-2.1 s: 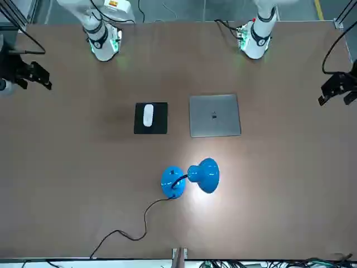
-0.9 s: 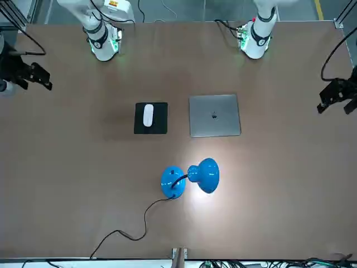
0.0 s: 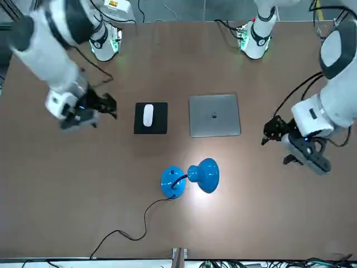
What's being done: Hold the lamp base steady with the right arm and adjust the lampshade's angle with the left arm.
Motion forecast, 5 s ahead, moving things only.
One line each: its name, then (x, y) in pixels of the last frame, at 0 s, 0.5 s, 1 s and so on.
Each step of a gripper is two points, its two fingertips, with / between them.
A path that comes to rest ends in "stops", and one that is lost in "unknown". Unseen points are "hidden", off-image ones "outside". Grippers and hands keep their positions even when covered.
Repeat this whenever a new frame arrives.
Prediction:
left gripper: (117, 118)/(95, 127) (159, 149)/(142, 160) (176, 166)/(162, 179) (180, 176)/(167, 190) (180, 180)/(170, 194) (179, 184)/(172, 195) (178, 186)/(174, 194) stops
right gripper: (262, 144)/(284, 163) (237, 141)/(251, 170) (222, 143)/(230, 175) (213, 145)/(215, 175) (208, 145)/(208, 174) (205, 152)/(207, 181) (201, 152)/(202, 182) (200, 154)/(200, 183) (199, 155)/(199, 184) (198, 156)/(199, 185) (196, 156)/(197, 185)

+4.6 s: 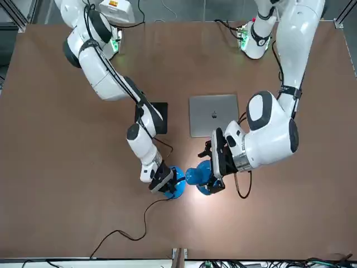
blue lampshade: (202, 177) (202, 176) (201, 175) (201, 175) (201, 174) (201, 173) (201, 172) (201, 171) stops
right gripper: (198, 156)/(199, 185) (195, 156)/(196, 185) (193, 156)/(194, 185) (191, 157)/(192, 185) (191, 158)/(191, 185) (190, 160)/(191, 184) (190, 162)/(191, 183) (190, 162)/(191, 182) (189, 163)/(191, 182) stops

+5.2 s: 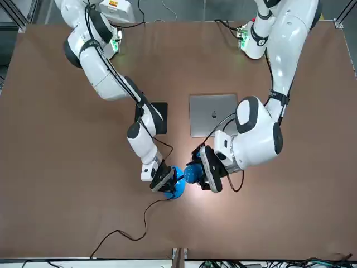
blue lampshade: (200, 169) (199, 167) (199, 166) (198, 164) (197, 161) (196, 158) (195, 156) (196, 155) (196, 155) stops
left gripper: (177, 187)/(174, 193) (177, 187)/(174, 193) (177, 187)/(174, 193) (177, 187)/(174, 193) (177, 187)/(174, 193) (177, 187)/(174, 193) (177, 187)/(174, 193) (177, 187)/(173, 194) (176, 188)/(171, 196) (176, 189)/(169, 197) (177, 188)/(168, 198)
right gripper: (186, 165)/(194, 183) (186, 165)/(195, 183) (186, 165)/(195, 182) (185, 165)/(196, 181) (185, 163)/(195, 179) (184, 161)/(195, 177) (182, 158)/(195, 177) (184, 154)/(198, 178) (208, 140)/(224, 167) (265, 124)/(285, 145) (310, 111)/(333, 123)

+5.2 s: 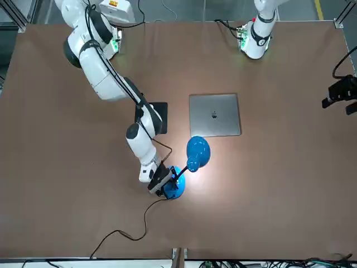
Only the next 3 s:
left gripper: (178, 188)/(168, 198) (180, 182)/(166, 197) (161, 172)/(145, 186) (125, 138)/(103, 148) (61, 107)/(36, 107) (35, 97)/(9, 94) (35, 98)/(8, 95)
right gripper: (323, 107)/(347, 114) (313, 117)/(339, 116) (318, 112)/(343, 109) (322, 109)/(347, 107) (319, 113)/(344, 110) (318, 114)/(342, 112) (317, 114)/(341, 112)

